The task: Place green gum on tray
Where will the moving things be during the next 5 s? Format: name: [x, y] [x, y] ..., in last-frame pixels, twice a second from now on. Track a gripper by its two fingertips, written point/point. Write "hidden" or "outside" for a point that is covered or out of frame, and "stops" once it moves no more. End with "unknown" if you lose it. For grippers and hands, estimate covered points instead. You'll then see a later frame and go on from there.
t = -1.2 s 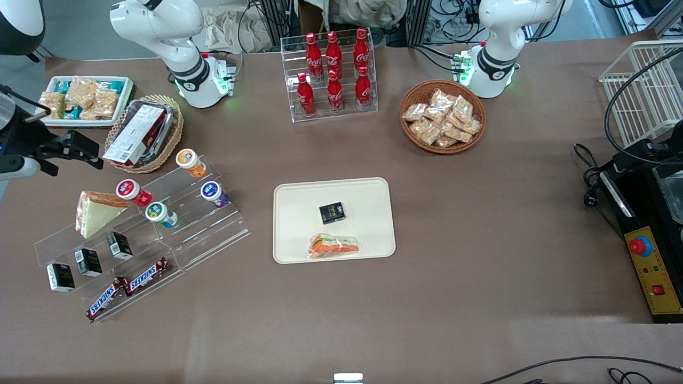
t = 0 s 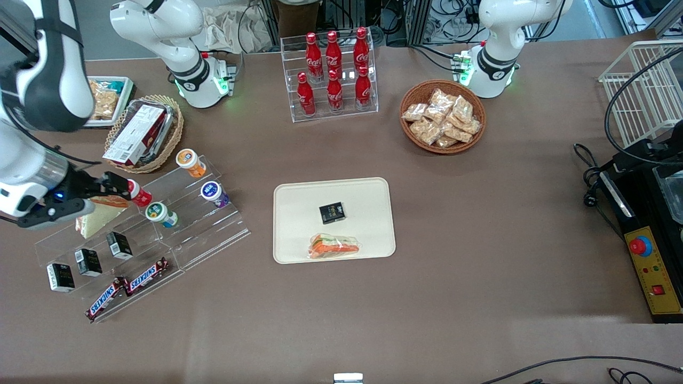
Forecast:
gripper: [94, 209]/[129, 198] [126, 223]/[157, 213] [141, 223]/[170, 213] [139, 224]/[168, 214] [107, 214]/[140, 202] [92, 203]/[127, 190] [121, 217]/[152, 205] [137, 217]/[166, 207] [144, 217]/[173, 207] [153, 218]/[171, 211] [143, 216]/[161, 210]

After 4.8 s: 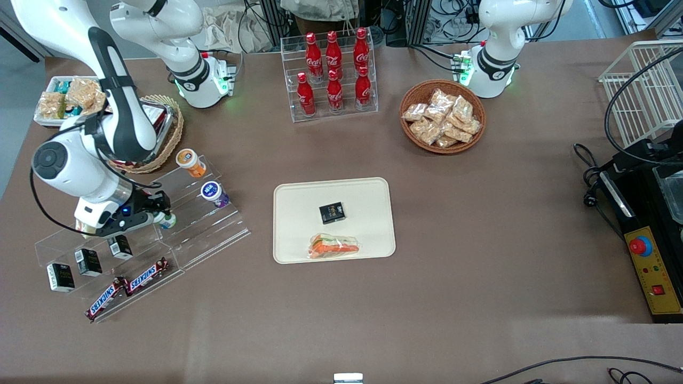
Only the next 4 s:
green gum bottle: [161, 218] [137, 197] [173, 174] [249, 178] [285, 200] stops
gripper: [151, 219]/[169, 213] [116, 198]/[137, 190] [158, 165]/[181, 161] [238, 175]/[260, 175] [275, 196]/[292, 198] [275, 203]/[294, 205] [271, 201]/[297, 205] [267, 184]/[297, 187] [229, 134]/[266, 133]

